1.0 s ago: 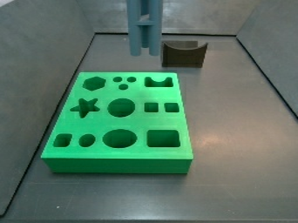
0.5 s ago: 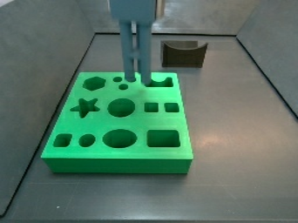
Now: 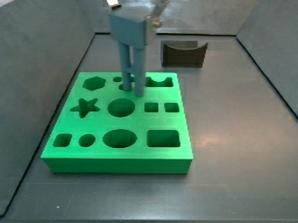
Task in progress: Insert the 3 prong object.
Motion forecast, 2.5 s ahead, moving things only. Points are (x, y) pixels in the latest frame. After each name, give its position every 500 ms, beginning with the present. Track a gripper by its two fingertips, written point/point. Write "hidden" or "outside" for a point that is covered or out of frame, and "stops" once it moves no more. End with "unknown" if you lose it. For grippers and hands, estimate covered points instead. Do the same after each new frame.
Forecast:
blue three-prong peg: (131, 45) (110, 42) (116, 41) (118, 40) stops
robot gripper: (117, 29)/(151, 43) (98, 29)/(121, 42) (108, 26)/(122, 40) (110, 25)/(123, 38) stops

